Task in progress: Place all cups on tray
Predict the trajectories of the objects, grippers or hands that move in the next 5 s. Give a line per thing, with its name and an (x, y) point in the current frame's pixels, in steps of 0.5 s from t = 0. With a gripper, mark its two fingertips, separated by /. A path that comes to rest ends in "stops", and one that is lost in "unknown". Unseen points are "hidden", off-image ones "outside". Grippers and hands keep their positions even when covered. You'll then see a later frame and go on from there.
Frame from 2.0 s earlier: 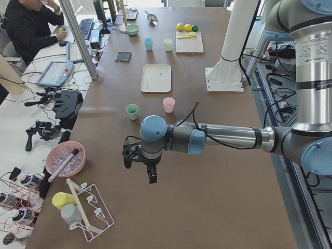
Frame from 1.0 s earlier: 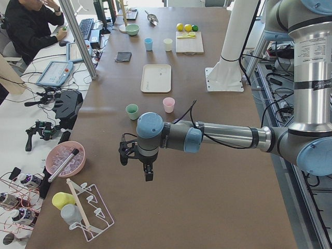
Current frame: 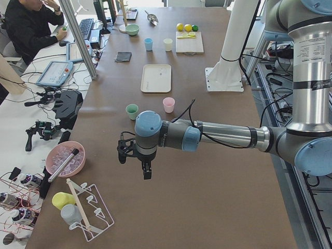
robot's left gripper: (146, 176)/(144, 157) (145, 175)/(144, 156) (140, 168)/(140, 149) (134, 154)/(135, 137) (134, 151)/(135, 134) (132, 147)/(134, 131) (131, 146)/(134, 130) (131, 145)/(133, 129) stops
robot's right gripper: (163, 3)/outside (163, 3)/outside (162, 1)/outside (161, 3)/outside (161, 12)/(161, 9) (162, 28)/(163, 24) (164, 38)/(166, 34) (166, 41)/(167, 36) (167, 44)/(168, 39) (168, 43)/(168, 42) (166, 40)/(166, 40)

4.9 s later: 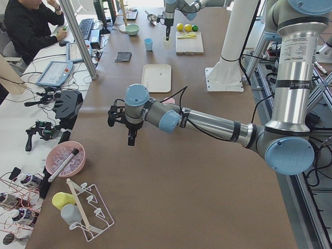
cream cup: (168, 43) (166, 50) (164, 58) (163, 63) (163, 66) stops
robot's left gripper: (131, 143)/(134, 127) (132, 144)/(135, 127) (132, 145)/(135, 128) (132, 144)/(134, 128) (132, 144)/(134, 128) (131, 140)/(133, 124) (140, 123)/(140, 108) (159, 109)/(158, 97) (166, 110)/(166, 99) (169, 113)/(168, 103) (169, 111)/(168, 109)
robot's right gripper: (167, 41)/(167, 41) (162, 44)/(163, 44) (160, 55)/(160, 54) (163, 62)/(163, 62) (164, 65)/(164, 64) (161, 62)/(162, 59) (156, 52)/(159, 47) (151, 41)/(154, 37) (149, 35)/(151, 30) (148, 32)/(150, 27) (148, 31)/(150, 27)

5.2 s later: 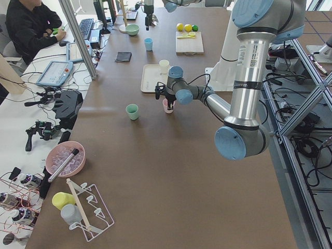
pink cup: (169, 105) (164, 92) (161, 83) (162, 81) stops
robot's left gripper: (169, 110)/(169, 109) (166, 100)/(166, 100) (162, 83)/(162, 83) (165, 81)/(164, 81) (163, 83)/(163, 82) (163, 85)/(162, 81) (162, 81)/(160, 72) (156, 78)/(155, 68) (154, 79)/(153, 69) stops
robot's right gripper: (147, 31)/(150, 26) (147, 31)/(150, 26) (147, 31)/(150, 26) (148, 30)/(150, 26) (148, 30)/(150, 25) (148, 29)/(150, 25) (146, 28)/(148, 23) (148, 37)/(149, 31) (149, 42)/(150, 37) (149, 44)/(149, 41) (147, 41)/(147, 41)

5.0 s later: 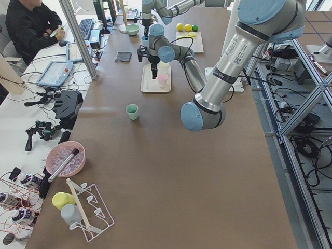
blue cup: (146, 42) hidden hidden hidden hidden hidden hidden (150, 67) (150, 67) hidden hidden
green cup: (132, 112) (132, 112) (132, 112) (132, 112) (132, 112) (132, 112) (132, 112) (132, 112) (132, 112) (134, 104) (136, 92)
robot's left gripper: (153, 79)/(152, 69) (148, 81)/(148, 71) (137, 91)/(139, 81) (129, 97)/(132, 86) (128, 98)/(131, 88) (128, 100)/(131, 89) (125, 113)/(129, 102) (127, 119)/(131, 108) (131, 119)/(135, 110) (133, 116)/(134, 114) (128, 102)/(128, 102)
robot's right gripper: (146, 41)/(147, 40) (143, 40)/(143, 39) (145, 53)/(146, 53) (151, 63)/(151, 63) (151, 65)/(151, 64) (149, 65)/(152, 62) (145, 58)/(149, 53) (144, 50)/(149, 46) (142, 45)/(147, 41) (142, 44)/(147, 39) (143, 43)/(147, 38)

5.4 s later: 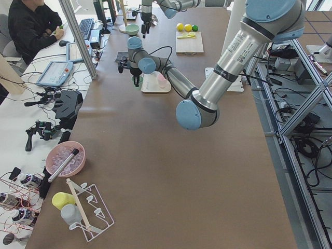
green cup: (137, 82) (141, 82) (146, 81) (148, 81) stops
robot's left gripper: (137, 86)/(137, 86) (150, 80)/(150, 80) (150, 82)/(150, 81) (150, 83)/(150, 82) (144, 83)/(144, 74) (131, 86)/(133, 75) (118, 109)/(122, 95) (122, 141)/(124, 126) (128, 165)/(130, 148) (133, 174)/(134, 156) (134, 175)/(135, 157)
robot's right gripper: (144, 39)/(147, 34) (144, 38)/(148, 33) (144, 38)/(148, 33) (144, 38)/(148, 33) (143, 36)/(147, 32) (145, 27)/(147, 23) (153, 14)/(154, 10) (161, 7)/(162, 3) (165, 4)/(166, 0) stops

